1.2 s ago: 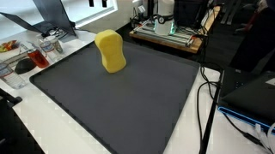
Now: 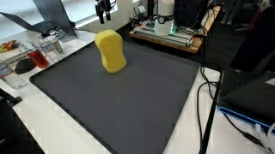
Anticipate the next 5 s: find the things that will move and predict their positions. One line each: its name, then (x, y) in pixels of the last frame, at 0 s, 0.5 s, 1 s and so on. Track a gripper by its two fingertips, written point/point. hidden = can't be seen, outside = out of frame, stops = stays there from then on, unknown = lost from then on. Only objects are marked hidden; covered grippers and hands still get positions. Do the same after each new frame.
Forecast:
gripper: (103, 24)/(109, 21) (94, 16)/(103, 12) (73, 10)/(87, 6) (58, 17)/(78, 12) (58, 23)/(79, 15) (61, 25)/(82, 16) (63, 24)/(84, 15) (77, 14)/(99, 5) (97, 7)/(120, 1) (107, 1)/(129, 0) (122, 0)/(140, 2)

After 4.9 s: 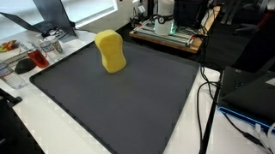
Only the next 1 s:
gripper: (121, 0)/(139, 2) outside outside

